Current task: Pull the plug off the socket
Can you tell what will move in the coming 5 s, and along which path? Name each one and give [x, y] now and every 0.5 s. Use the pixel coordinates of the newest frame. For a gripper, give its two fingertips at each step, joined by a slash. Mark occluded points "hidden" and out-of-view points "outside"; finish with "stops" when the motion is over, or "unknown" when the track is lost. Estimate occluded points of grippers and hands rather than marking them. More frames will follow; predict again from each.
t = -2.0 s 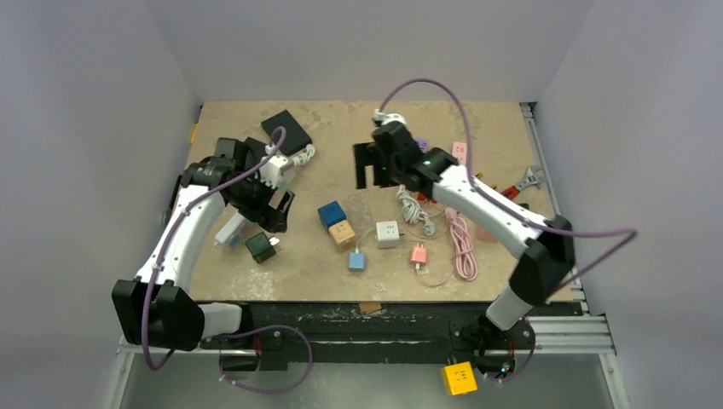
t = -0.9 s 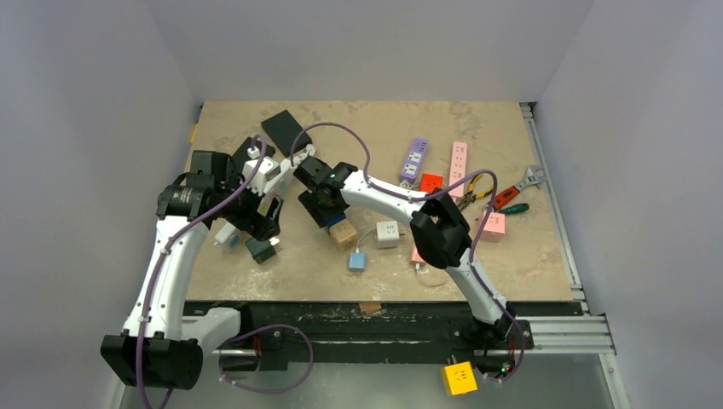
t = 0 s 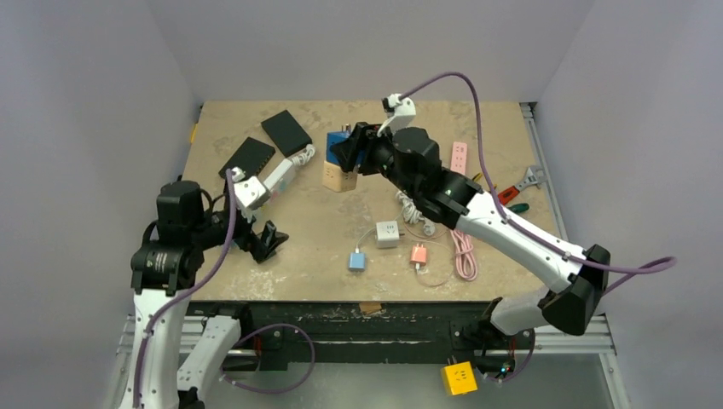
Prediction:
blue cube socket: [339, 148] [323, 179] [328, 174] [323, 177] [319, 179] [320, 187] [324, 212] [319, 237] [318, 238] stops
tan cube plug adapter: [339, 175] [320, 208] [323, 202] [319, 202] hidden hidden hidden [301, 226] [301, 228] [300, 229] hidden
robot's left gripper: [263, 204]/[288, 234] [290, 200]/[310, 234] [309, 190]/[328, 224] [311, 189]/[334, 219] [314, 192]/[338, 216] [312, 195]/[328, 210] [310, 201]/[319, 226] [309, 207]/[310, 233] [305, 209]/[303, 234] stops
robot's right gripper: [334, 147]/[355, 144] [316, 179]/[337, 174] [319, 173]/[340, 169] [317, 173]/[338, 168] [306, 180]/[327, 174] [305, 186]/[326, 178] [330, 211]/[360, 191] [323, 231]/[346, 207] [317, 242]/[338, 219] [308, 244]/[330, 223] [304, 249]/[325, 230]

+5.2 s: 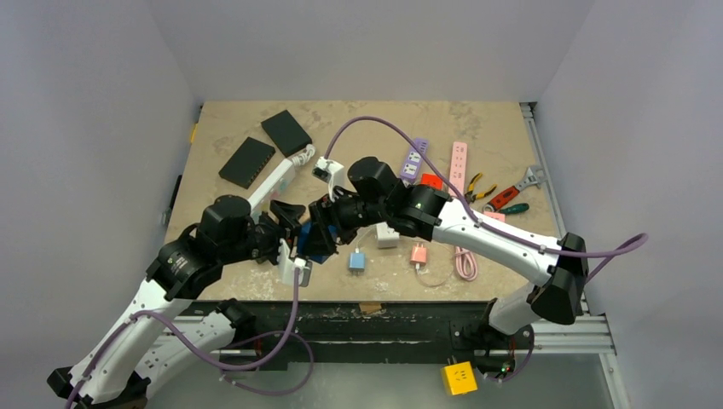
blue cube socket: [315, 241] [315, 241] [319, 243] [329, 246] [335, 246] [344, 247] [362, 259] [380, 238] [386, 217] [386, 201] [378, 193]
robot's left gripper: [305, 209]/[301, 231] [307, 208]/[302, 230] [309, 211]/[303, 232] [319, 210]/[313, 230] [326, 208]/[320, 227] [331, 209]/[324, 227] [293, 198]/[285, 216] [305, 193]/[304, 214] [310, 224]/[316, 242] [313, 222]/[325, 249] [303, 190]/[321, 217]
robot's right gripper: [304, 249]/[318, 236] [302, 254]/[316, 241] [305, 257]/[318, 246] [317, 258]/[329, 246] [322, 257]/[336, 245] [330, 257]/[343, 245] [352, 276]/[365, 265] [368, 234]/[386, 230] [376, 211]/[395, 210] [372, 203]/[391, 203] [366, 193]/[384, 193]

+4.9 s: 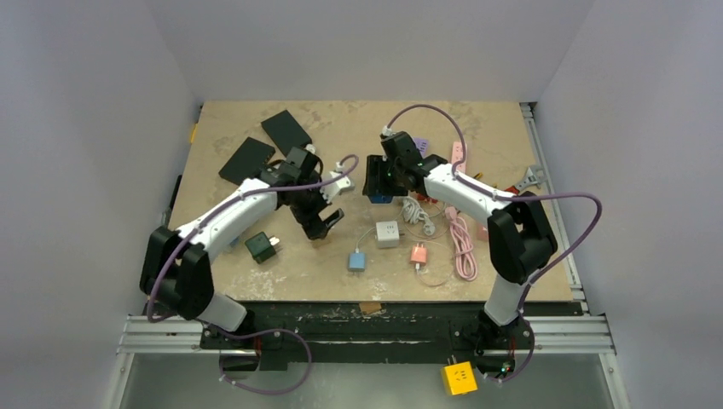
blue cube socket: [380, 192] [372, 198] [368, 206] [370, 211] stops
robot's left gripper: [309, 209]/[324, 236] [273, 181]/[296, 200] [265, 195]/[289, 213] [262, 194]/[287, 213] [252, 191]/[279, 206] [186, 179]/[222, 179] [217, 194]/[249, 194] [237, 195]/[268, 197] [240, 197]/[271, 200] [247, 178]/[278, 184] [249, 182]/[281, 189]
robot's right gripper: [366, 193]/[385, 193] [360, 201]/[379, 199] [358, 207]/[377, 204] [354, 208]/[385, 202] [382, 174]/[417, 172] [485, 173]/[518, 189] [478, 182]/[509, 196] [478, 179]/[510, 192] [476, 193]/[509, 203] [466, 181]/[499, 188] [469, 181]/[501, 189]

